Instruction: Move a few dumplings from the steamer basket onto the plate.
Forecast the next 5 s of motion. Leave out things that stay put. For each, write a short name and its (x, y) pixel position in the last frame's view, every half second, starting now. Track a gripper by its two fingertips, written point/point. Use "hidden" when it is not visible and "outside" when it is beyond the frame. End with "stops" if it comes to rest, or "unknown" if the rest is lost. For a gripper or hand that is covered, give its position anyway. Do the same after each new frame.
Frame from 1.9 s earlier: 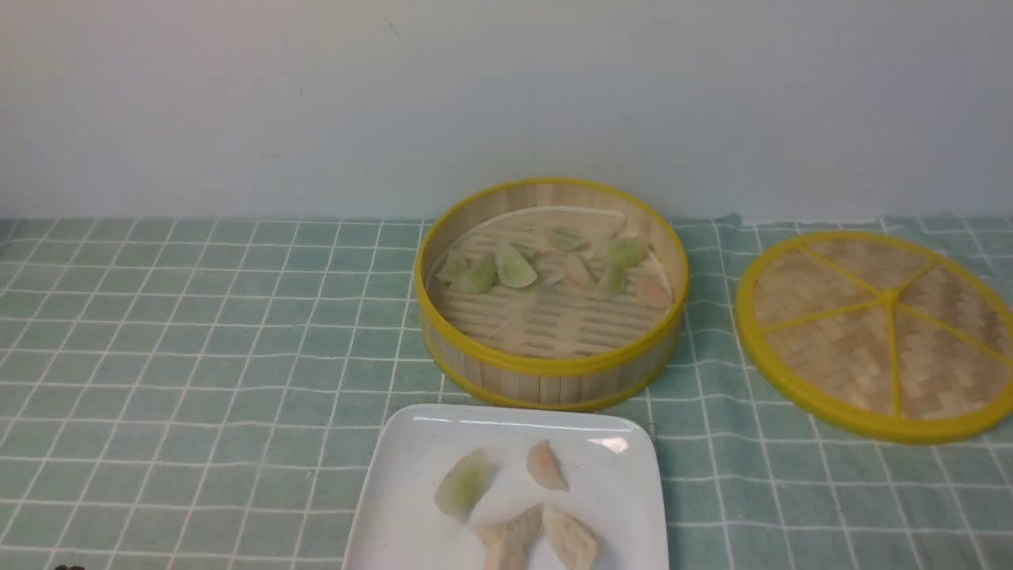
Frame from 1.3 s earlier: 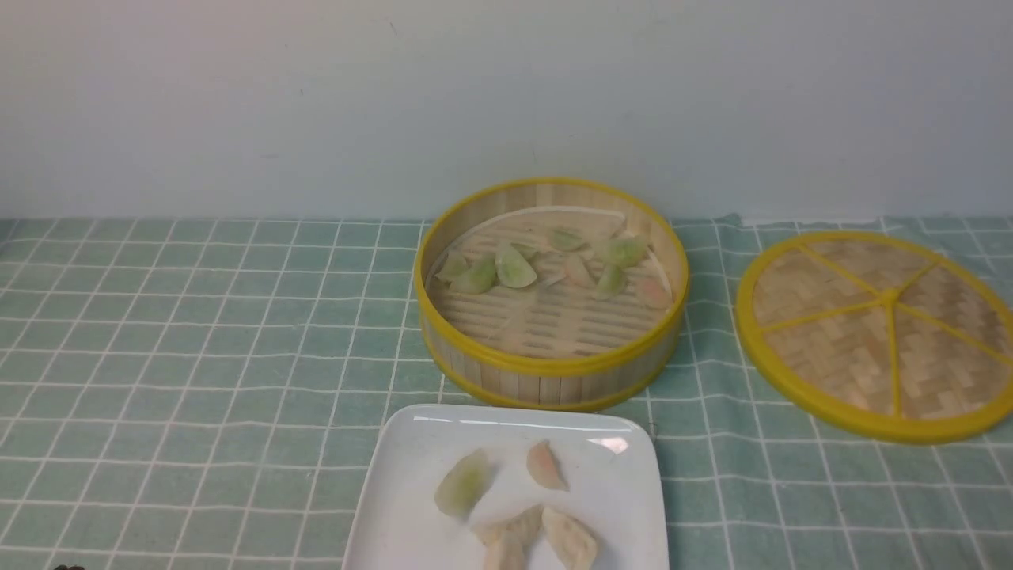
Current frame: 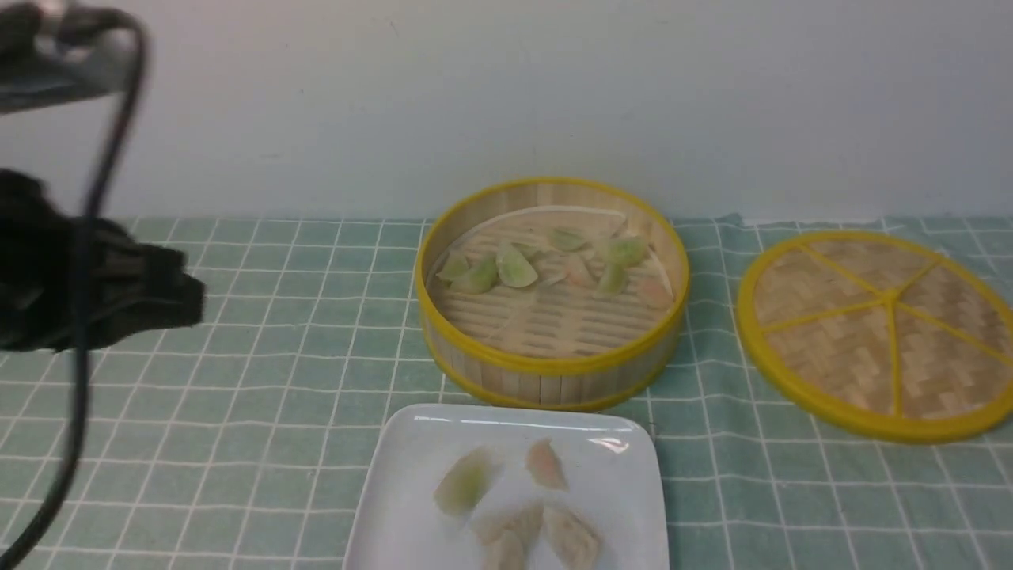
green dumpling: (476, 277) (476, 277) (476, 277) hidden hidden (489, 157) (440, 297) (409, 470) (405, 538) stops
robot's left gripper: (194, 305)/(194, 305) (452, 290)/(452, 290) (470, 229)/(475, 232) (466, 261)/(505, 289) (486, 279)/(498, 289) (500, 160)/(515, 170) (467, 225)/(484, 234) (398, 500)/(415, 509) (382, 490)/(429, 517) (282, 367)/(282, 367) (141, 322)/(141, 322)
robot's right gripper: outside outside outside outside outside outside outside outside (833, 274)/(834, 274) (612, 244)/(649, 228) (577, 299)/(621, 279)

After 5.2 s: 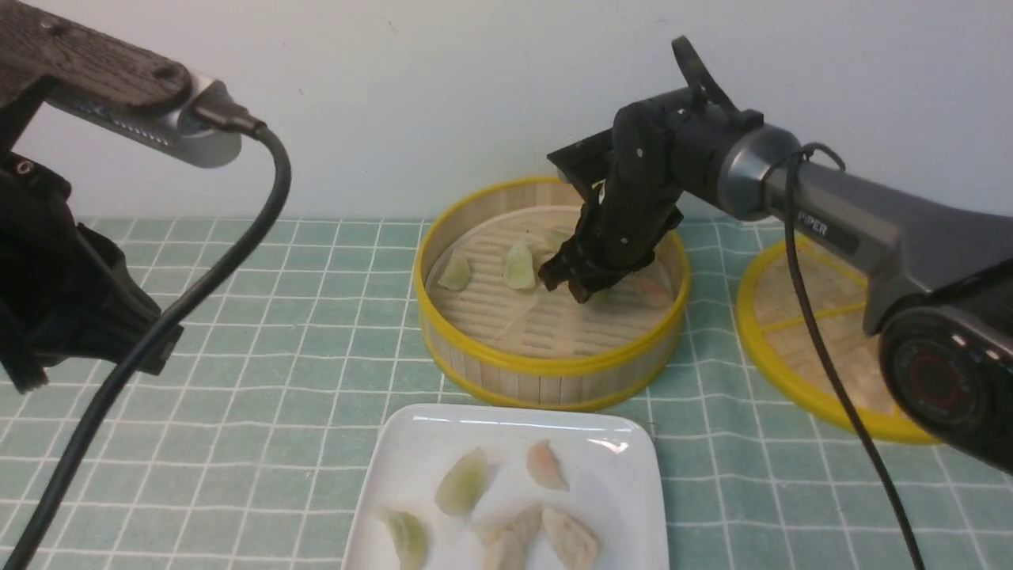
green dumpling: hidden (589, 238) (602, 456) (587, 507) stops
pink dumpling: hidden (565, 293) hidden hidden hidden hidden hidden (506, 499) stops
robot's left gripper: (137, 321)/(137, 321) (134, 320)/(134, 320) (147, 385)/(147, 385) (144, 400)/(144, 400) (144, 400)/(144, 400) (146, 400)/(146, 400) (146, 401)/(146, 401) (146, 400)/(146, 400) (187, 410)/(187, 410) (312, 330)/(312, 330) (160, 343)/(160, 343)
robot's right gripper: (581, 294)/(602, 283) (568, 233)/(588, 226) (577, 445)/(593, 432) (543, 381)/(592, 347) (539, 290)/(581, 263) (550, 251)/(569, 243) (491, 492)/(510, 476) (498, 430)/(524, 408) (960, 191)/(960, 191) outside outside

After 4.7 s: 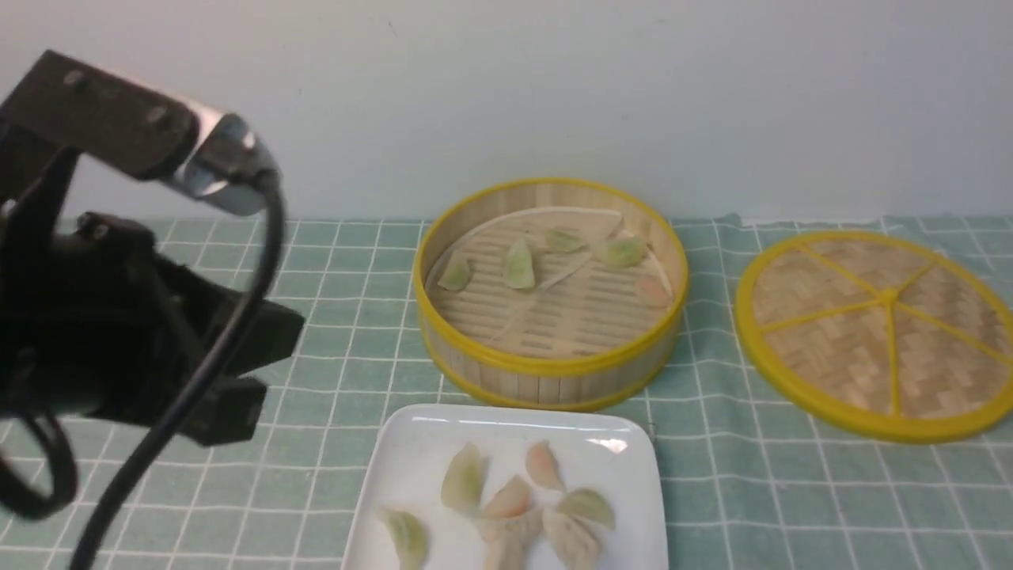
robot's left gripper: (293, 334)/(293, 334) (79, 375)/(79, 375) (20, 392)/(20, 392) (82, 544)/(82, 544) outside stops

